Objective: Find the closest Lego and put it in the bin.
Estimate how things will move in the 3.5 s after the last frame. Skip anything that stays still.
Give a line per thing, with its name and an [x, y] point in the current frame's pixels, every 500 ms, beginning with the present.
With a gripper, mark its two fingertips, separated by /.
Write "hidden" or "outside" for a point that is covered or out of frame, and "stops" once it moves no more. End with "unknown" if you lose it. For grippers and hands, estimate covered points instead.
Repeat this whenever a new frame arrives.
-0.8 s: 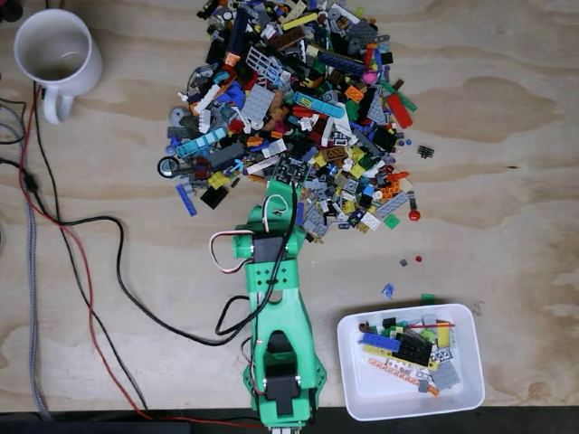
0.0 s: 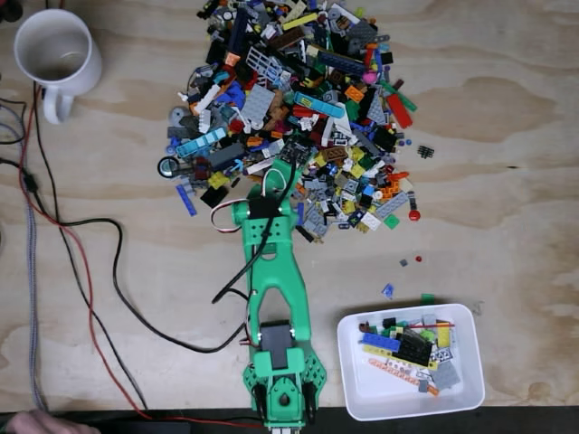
gripper: [273, 219]/[266, 227] [266, 206]/[260, 213] [267, 205]/[263, 209] [268, 201]/[265, 205] [268, 205]/[266, 207] [303, 226]/[299, 229] [392, 307]/[387, 307] [410, 346]/[389, 344]

